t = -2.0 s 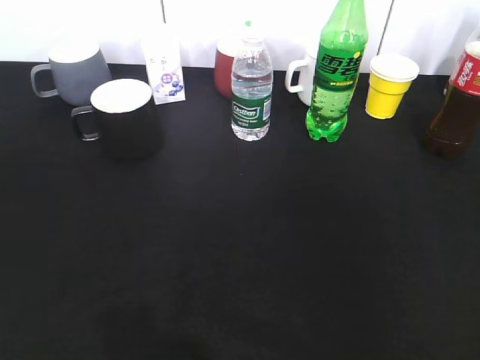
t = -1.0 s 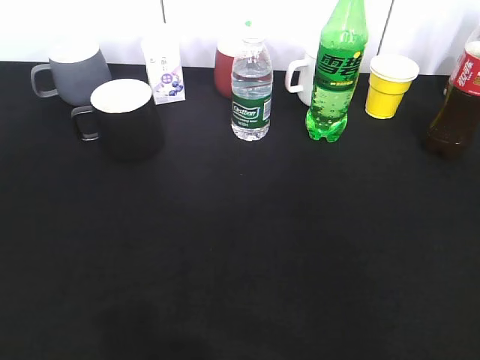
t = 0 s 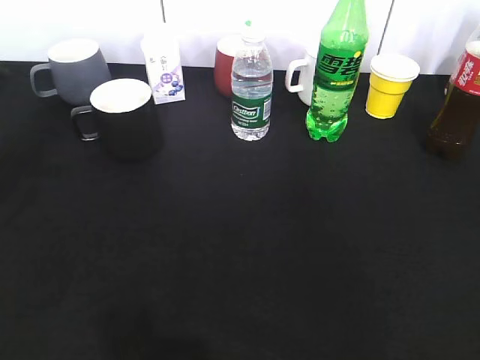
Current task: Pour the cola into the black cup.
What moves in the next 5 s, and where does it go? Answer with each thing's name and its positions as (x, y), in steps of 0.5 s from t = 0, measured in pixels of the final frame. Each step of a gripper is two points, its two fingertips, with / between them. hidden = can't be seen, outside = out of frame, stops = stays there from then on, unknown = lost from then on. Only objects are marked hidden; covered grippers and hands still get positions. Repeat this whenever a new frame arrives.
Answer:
black mug with white interior: (125, 119) (125, 119) (125, 119) (125, 118) (126, 116) (127, 116) (125, 125) (108, 124) (74, 76) (47, 38) (48, 38)
robot's left gripper: outside (52, 111)/(71, 116) (60, 154)/(87, 156) (59, 121)/(86, 123) (67, 121)/(94, 122) (81, 114)/(96, 115) (92, 115)/(96, 116) (59, 51)/(62, 52) outside stops
robot's right gripper: outside outside outside outside outside outside outside outside outside (443, 136)/outside (438, 110)/outside

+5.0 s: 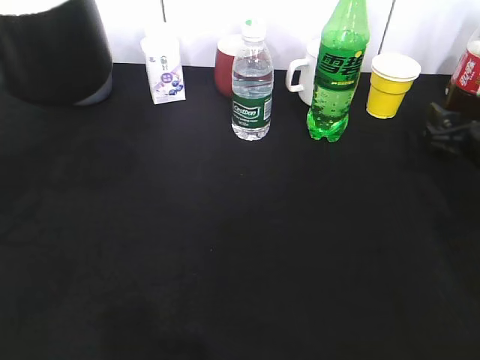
black mug with white interior: (48, 38) (49, 38) (72, 78) (154, 164) (282, 149) (310, 122) (319, 120) (323, 126) (334, 140) (337, 149) (334, 154)
cola bottle with red label: (466, 94) (470, 95) hidden (475, 70) (458, 57) (469, 43) (469, 42) (470, 45) (471, 56) (471, 61) (472, 62)
robot's left gripper: outside outside (47, 23)/(51, 25) (164, 114)/(165, 116) (299, 87)/(301, 90) (319, 78)/(320, 80) (335, 76)/(336, 78) (336, 80)/(337, 82) (336, 89)/(337, 91) (354, 109)/(355, 111) (353, 112)/(354, 114)
robot's right gripper: (438, 110)/outside (450, 98)/(476, 101) outside (451, 64)/outside (422, 83)/(447, 58) (450, 66)/(473, 34) (459, 66)/(476, 29) (478, 61)/outside outside outside outside

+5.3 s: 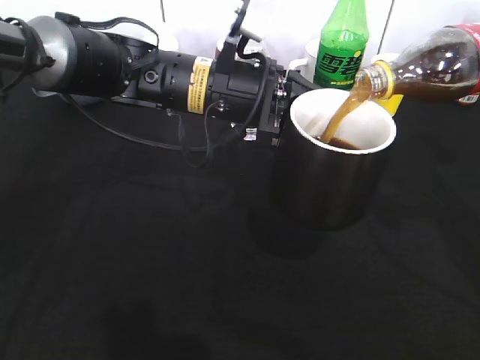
black mug with white interior: (333, 157) (332, 160) (303, 132) (187, 16) (74, 32) (109, 82) (127, 114) (134, 113) stops
cola bottle with red label: (473, 63) (475, 43) hidden hidden hidden hidden hidden hidden hidden hidden (475, 103)
robot's left gripper: (353, 113)/(354, 115) (352, 115)/(353, 117) (341, 109)/(341, 111) outside outside (67, 72)/(70, 71) (90, 103)/(93, 103) (71, 131)/(100, 129) outside outside outside
robot's right gripper: outside outside outside outside outside outside outside outside outside (449, 108)/(475, 108) (452, 109)/(478, 111)

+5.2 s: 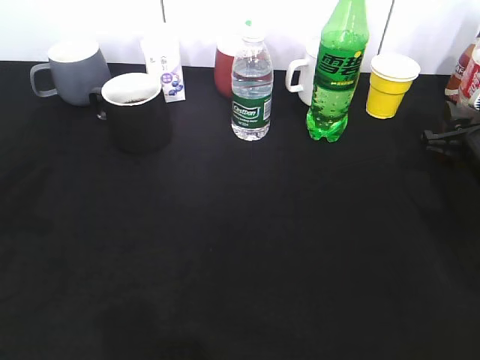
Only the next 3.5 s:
robot's right gripper: (453, 118)/(478, 119) (438, 149)/outside (464, 156)/outside outside stops

